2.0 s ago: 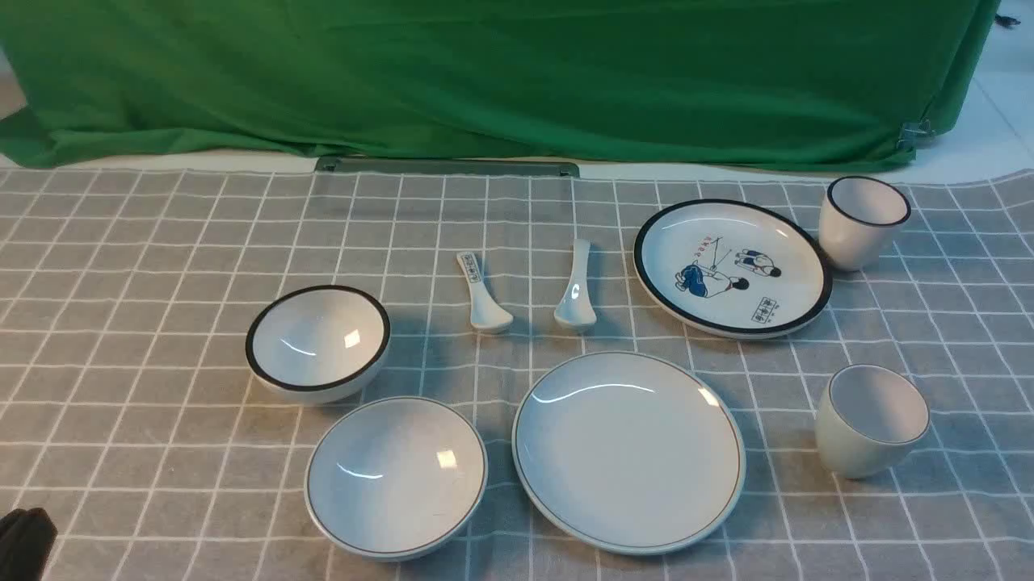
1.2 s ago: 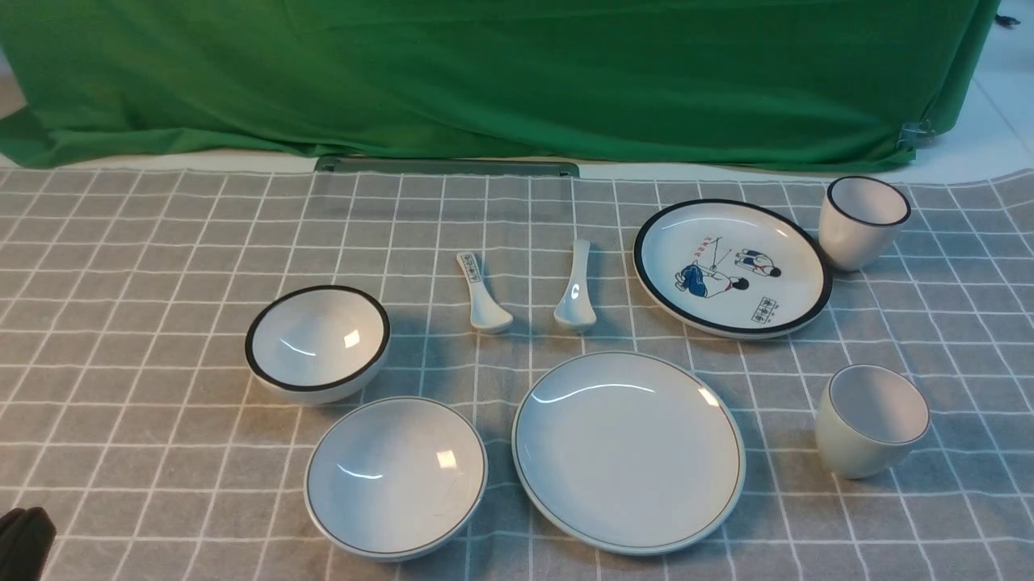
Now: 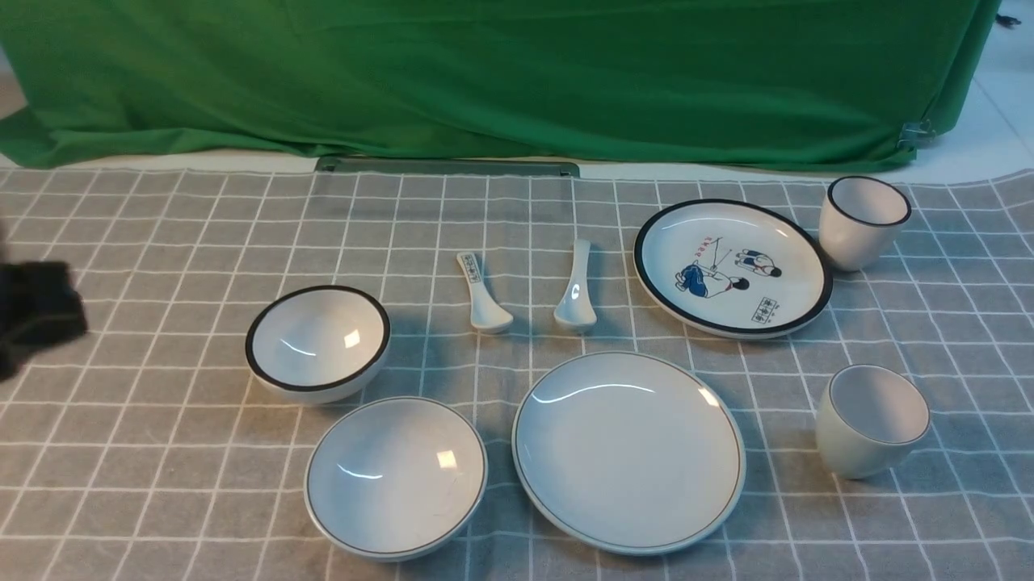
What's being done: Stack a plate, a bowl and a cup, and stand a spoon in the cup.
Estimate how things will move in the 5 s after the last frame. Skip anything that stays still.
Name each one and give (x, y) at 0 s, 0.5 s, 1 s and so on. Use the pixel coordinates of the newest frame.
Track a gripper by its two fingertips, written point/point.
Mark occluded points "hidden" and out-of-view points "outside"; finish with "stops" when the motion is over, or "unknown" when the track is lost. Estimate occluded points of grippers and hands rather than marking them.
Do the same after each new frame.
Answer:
pale bowl with thin rim: (396, 479) (396, 479) (396, 479) (451, 403) (599, 405) (628, 425) stops
pale cup with thin rim: (871, 421) (871, 421) (871, 421) (871, 421) (871, 421) (871, 421) (871, 421) (855, 386) (746, 355) (642, 397) (635, 400)
robot's left gripper: (51, 316)/(54, 316) (286, 439)/(286, 439) (295, 442)/(353, 454) (336, 427)/(340, 427) (547, 363)/(550, 364) (564, 403)/(572, 404) (516, 355)/(558, 369) (373, 295)/(374, 296) (318, 335)/(319, 336) (338, 330)/(339, 330) (368, 326)/(370, 326)
robot's right gripper: outside outside outside outside outside outside (942, 375)/(1004, 371) (883, 415)/(901, 414) (742, 325)/(751, 323) (656, 375)/(668, 370) (645, 381)/(699, 362)

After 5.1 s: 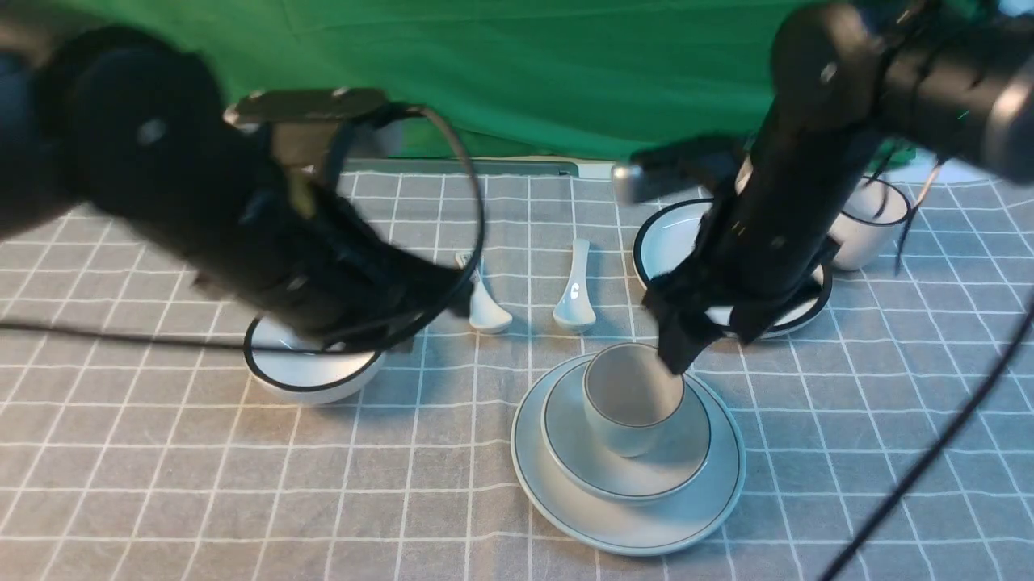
plain white ceramic spoon: (575, 290) (575, 290) (575, 290) (579, 293) (576, 266) (601, 152) (638, 155) (652, 219) (661, 275) (647, 304) (632, 333)
robot's left gripper: (391, 316)/(392, 317) (549, 208)/(554, 209) (564, 225)/(616, 236) (557, 254)/(595, 263) (582, 267)/(587, 268) (632, 82)/(635, 83) (613, 117)/(617, 119) (657, 172)/(661, 174) (684, 278)/(687, 281) (677, 302)/(689, 313) (599, 259)/(640, 289)
robot's right gripper: (662, 361)/(725, 334) (970, 217)/(975, 215) outside outside outside outside outside outside outside outside outside

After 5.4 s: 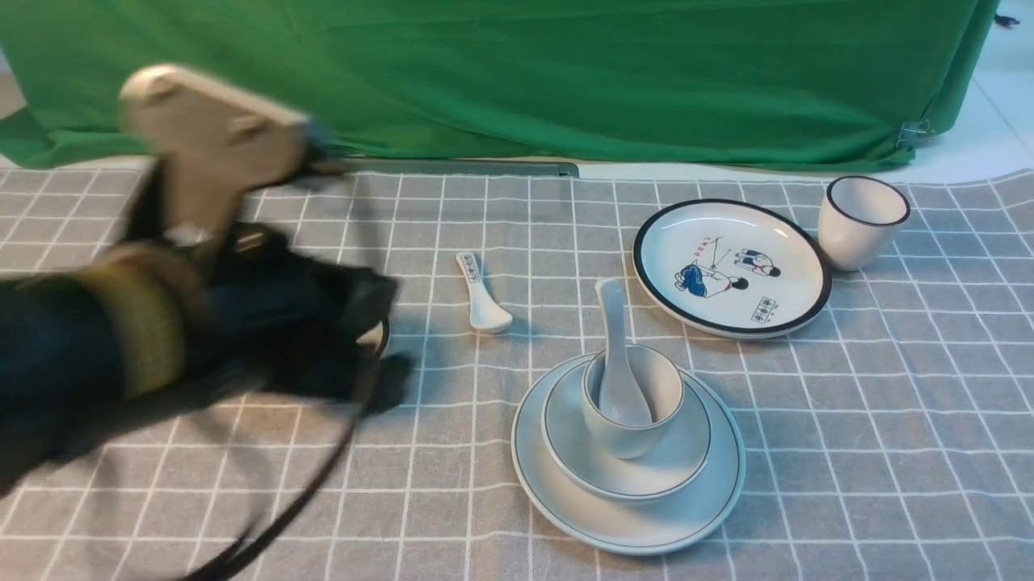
robot's left gripper: (384, 266)/(385, 267) (169, 448)/(171, 449) (142, 444)/(144, 446) (77, 439)/(79, 440) (31, 523)/(33, 523) (38, 526)/(41, 526) stops

